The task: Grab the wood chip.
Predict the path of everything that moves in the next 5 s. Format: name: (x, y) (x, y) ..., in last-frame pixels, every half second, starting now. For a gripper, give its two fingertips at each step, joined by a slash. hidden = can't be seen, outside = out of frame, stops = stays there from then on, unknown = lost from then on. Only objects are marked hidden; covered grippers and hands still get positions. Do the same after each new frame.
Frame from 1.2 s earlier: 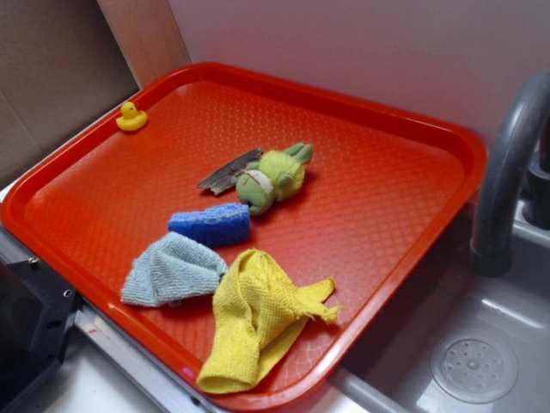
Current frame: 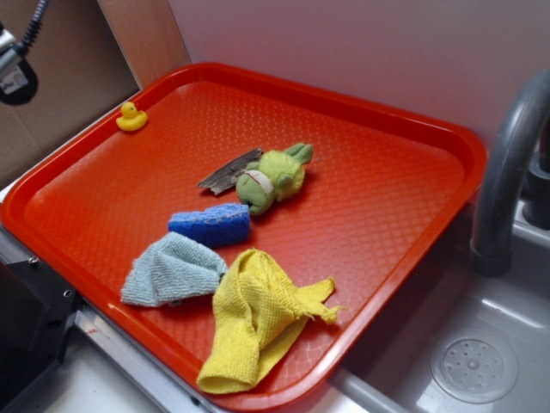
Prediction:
wood chip: (229, 171) (229, 171) (229, 171) (230, 173) (232, 171) (233, 169) (230, 165) (227, 162) (174, 141) (73, 98) hidden
green plush toy: (273, 177) (273, 177) (273, 177) (274, 179) (290, 170) (307, 160) (309, 158) stops
blue sponge: (211, 225) (211, 225) (211, 225) (211, 229) (215, 232) stops
robot's right gripper: (6, 52)/(36, 73) (44, 60)/(79, 81) (150, 98)/(186, 121) (182, 141)/(207, 171) (210, 171)/(228, 209) (241, 157)/(261, 188) (248, 157)/(260, 175) (247, 158)/(259, 175) (224, 157)/(238, 174) (86, 71)/(105, 73) outside

